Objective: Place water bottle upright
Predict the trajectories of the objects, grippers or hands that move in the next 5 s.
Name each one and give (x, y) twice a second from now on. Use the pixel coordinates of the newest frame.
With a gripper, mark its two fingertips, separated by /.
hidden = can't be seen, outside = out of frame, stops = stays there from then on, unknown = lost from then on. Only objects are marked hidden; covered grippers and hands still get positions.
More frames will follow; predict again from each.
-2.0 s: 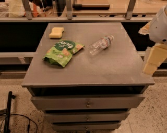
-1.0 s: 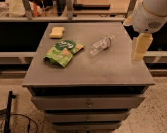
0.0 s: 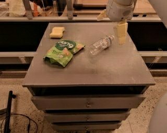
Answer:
clear plastic water bottle: (100, 45) (100, 45) (100, 45) (100, 45) (100, 45) (100, 45) (98, 43) (98, 42) (98, 43) (98, 42) (99, 41)
robot gripper: (98, 19)/(121, 44) (95, 25)/(119, 47) (93, 28)/(117, 50) (91, 28)/(115, 50) (86, 29)/(110, 49) (83, 31)/(108, 48) (83, 29)/(108, 46) (85, 27)/(108, 44) (86, 29)/(109, 45) (93, 35)/(107, 46) (96, 36)/(107, 45)

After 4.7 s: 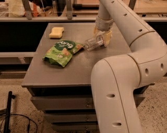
clear plastic water bottle: (98, 42) (99, 41) (99, 35) (101, 33) (107, 41) (110, 48) (99, 54) (92, 53) (93, 42) (89, 42) (78, 55)
robot gripper: (95, 37)/(106, 46) (97, 36)/(107, 44) (97, 31)/(107, 38) (98, 28)/(109, 35) (103, 34)/(115, 40) (104, 40)/(117, 46) (92, 49)/(106, 53) (84, 49)/(99, 52) (86, 36)/(101, 41) (82, 35)/(98, 40) (73, 48)/(86, 53)

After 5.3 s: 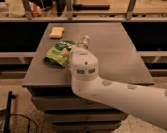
clear plastic water bottle: (78, 54) (78, 54) (78, 54) (86, 39) (90, 28) (92, 22) (92, 22) (92, 23) (93, 31) (93, 40) (90, 45)
robot gripper: (72, 48)/(86, 52) (73, 48)/(86, 52) (73, 48)/(86, 52) (79, 32)/(94, 37) (82, 22)/(99, 26) (84, 18)/(101, 19) (84, 19)/(100, 16) (84, 19)/(101, 16) (84, 29)/(102, 27) (84, 39)/(102, 38) (82, 43)/(99, 41)

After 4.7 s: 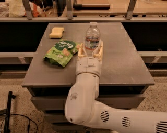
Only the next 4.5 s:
clear plastic water bottle: (92, 44) (90, 46) (89, 47) (89, 49) (88, 50) stops
robot gripper: (83, 42)/(101, 40) (81, 44)/(98, 42) (81, 45)/(98, 44) (81, 47)/(98, 46) (80, 48)/(97, 48) (80, 48)/(96, 48) (78, 49)/(96, 48) (70, 49)/(100, 49) (64, 49)/(110, 50) (66, 46)/(114, 46)

